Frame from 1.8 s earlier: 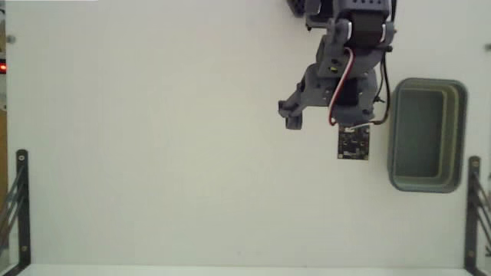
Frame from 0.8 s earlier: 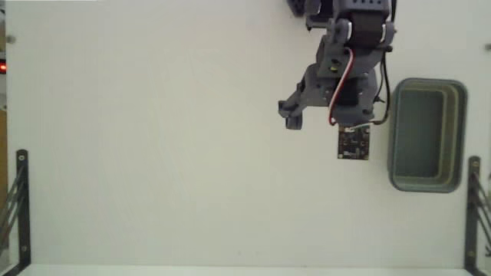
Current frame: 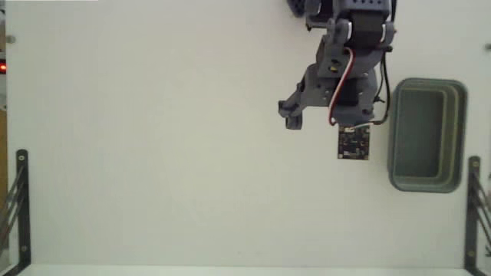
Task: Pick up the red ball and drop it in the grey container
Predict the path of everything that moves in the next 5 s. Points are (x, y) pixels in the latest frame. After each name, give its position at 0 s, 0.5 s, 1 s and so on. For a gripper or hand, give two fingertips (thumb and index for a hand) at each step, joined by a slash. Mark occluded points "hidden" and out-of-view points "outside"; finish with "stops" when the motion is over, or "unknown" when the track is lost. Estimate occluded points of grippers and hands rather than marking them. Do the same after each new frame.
red ball: hidden (138, 21) (143, 54) (148, 87) stops
human hand: outside (148, 28)/(119, 33) (152, 53)/(122, 58) (156, 79)/(126, 84) outside outside outside outside outside outside outside

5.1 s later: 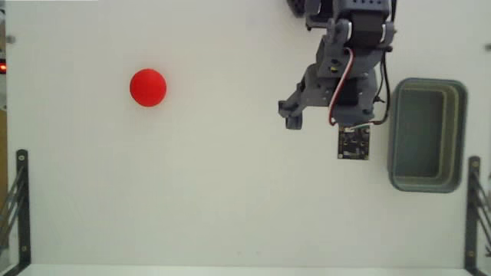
gripper: (335, 120)/(333, 57) (335, 120)/(333, 57) (335, 120)/(333, 57) (335, 120)/(333, 57) (335, 120)/(333, 57) (335, 120)/(333, 57) (317, 118)/(324, 57) (294, 113)/(313, 56) (271, 104)/(301, 52) (249, 90)/(290, 46) (231, 74)/(281, 38)

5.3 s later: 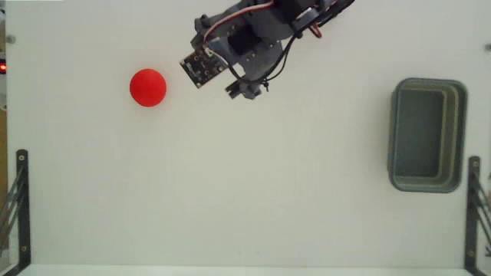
gripper: (226, 67)/(278, 36) (220, 59)/(275, 32) (213, 48)/(271, 27) (209, 41)/(269, 23) (209, 41)/(269, 23) (209, 42)/(269, 24) (210, 42)/(269, 24) (210, 42)/(269, 24) (210, 42)/(269, 24) (205, 45)/(265, 26) (191, 55)/(252, 35)

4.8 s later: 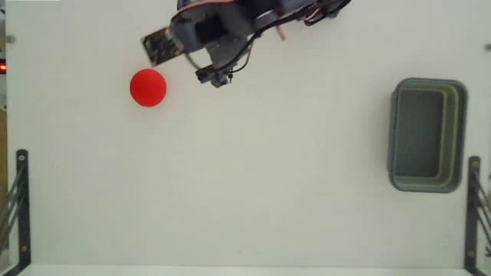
gripper: (197, 51)/(258, 31) (179, 61)/(241, 41) (166, 70)/(227, 49) (161, 76)/(222, 54) (158, 89)/(217, 64) (149, 96)/(209, 70) (144, 99)/(204, 73) (144, 99)/(204, 73) (141, 101)/(200, 75) (144, 101)/(201, 76) (145, 101)/(202, 76)

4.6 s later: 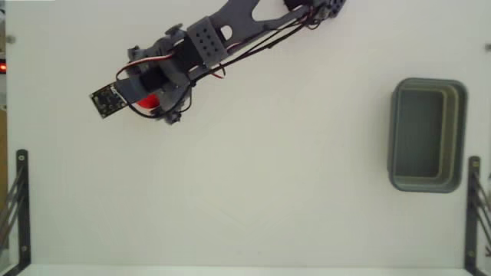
gripper: (145, 101)/(202, 76) (145, 101)/(202, 76) (144, 102)/(201, 78) (144, 102)/(200, 77) (144, 102)/(199, 78) (144, 102)/(197, 79) (144, 102)/(194, 81) (144, 103)/(192, 82) (144, 103)/(189, 83) (144, 103)/(187, 84) (143, 103)/(184, 86)

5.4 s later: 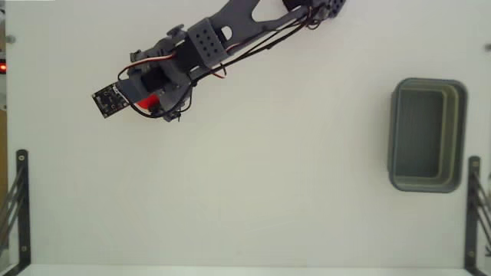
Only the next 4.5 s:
red ball: (149, 89) (149, 89) (149, 89) (149, 89) (149, 89) (148, 89) (148, 89) (147, 88) (142, 89) (137, 89)
gripper: (143, 103)/(182, 87) (143, 104)/(179, 88) (143, 104)/(177, 89) (143, 105)/(175, 91) (143, 105)/(172, 92) (143, 105)/(172, 92) (147, 102)/(176, 89) (143, 103)/(173, 89) (136, 103)/(168, 89) (132, 102)/(167, 87)

